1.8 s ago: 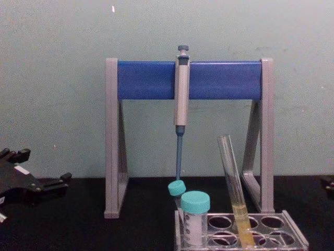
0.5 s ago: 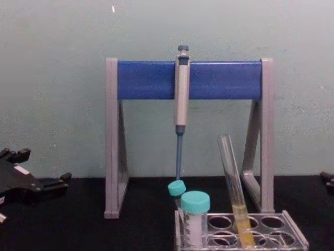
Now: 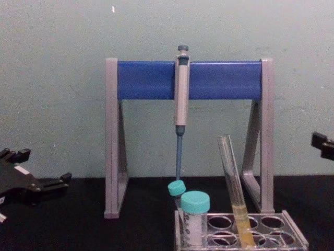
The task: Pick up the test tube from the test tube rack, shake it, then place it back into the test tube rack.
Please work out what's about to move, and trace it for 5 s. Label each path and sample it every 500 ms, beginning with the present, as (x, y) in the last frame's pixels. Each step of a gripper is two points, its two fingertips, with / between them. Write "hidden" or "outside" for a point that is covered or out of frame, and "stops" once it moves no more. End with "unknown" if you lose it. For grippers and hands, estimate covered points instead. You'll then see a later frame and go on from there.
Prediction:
glass test tube with yellow liquid: (236, 194) (236, 194) (236, 194) (236, 194) (236, 194) (236, 194) (236, 194) (237, 194) (237, 193) (239, 186) (251, 135)
robot's right gripper: (315, 139)/outside (266, 147)/(297, 121) (231, 161)/(260, 133) (218, 172)/(245, 148) (216, 170)/(242, 149) (213, 173)/(239, 152) (213, 172)/(238, 151) (218, 167)/(233, 155) (224, 164)/(230, 159) (225, 163)/(232, 157) (244, 100)/(251, 96)

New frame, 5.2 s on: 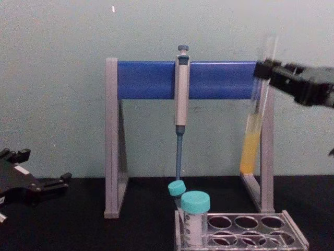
glass test tube with yellow liquid: (258, 104) (261, 98) (264, 91) (276, 110) (302, 105) (270, 90) (281, 123) (303, 127) (274, 105) (273, 114) (275, 113)
robot's right gripper: (259, 66)/(266, 63) (276, 51)/(284, 49) (269, 51)/(276, 49) (276, 80)/(280, 77) (292, 77)/(300, 69) (272, 52)/(279, 51) (283, 76)/(286, 77) (292, 94)/(299, 88) (268, 71)/(275, 67) (274, 71)/(278, 71) (301, 87)/(308, 82)

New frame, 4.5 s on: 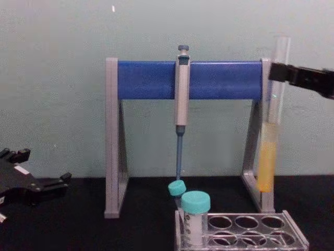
glass test tube with yellow liquid: (273, 114) (275, 113) (277, 113) (278, 112) (304, 123) (290, 102) (280, 101) (271, 105) (262, 110) (258, 128) (252, 147)
robot's right gripper: (274, 71)/(278, 71) (301, 87)/(308, 82) (278, 56)/(286, 52) (276, 72)/(280, 70) (293, 93)/(300, 86) (285, 66)/(293, 62) (278, 63)/(285, 60) (269, 67)/(275, 65) (261, 73)/(267, 70) (255, 90)/(261, 87) (248, 110)/(254, 107)

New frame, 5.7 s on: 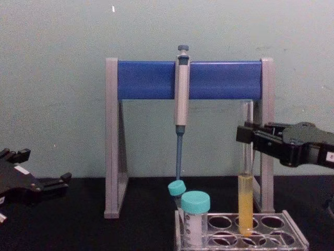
glass test tube with yellow liquid: (246, 168) (244, 181) (242, 189) (242, 193) (242, 194) (239, 194) stops
robot's right gripper: (239, 132)/(245, 128) (236, 145)/(241, 140) (234, 155)/(239, 150) (233, 162)/(238, 158) (233, 163)/(238, 159) (232, 163)/(238, 157) (225, 168)/(242, 153) (223, 170)/(245, 150) (262, 101)/(294, 89) (302, 151)/outside (306, 196)/outside

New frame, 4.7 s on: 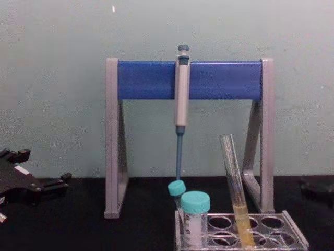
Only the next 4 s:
robot's right gripper: (303, 183)/outside (305, 197)/outside stops

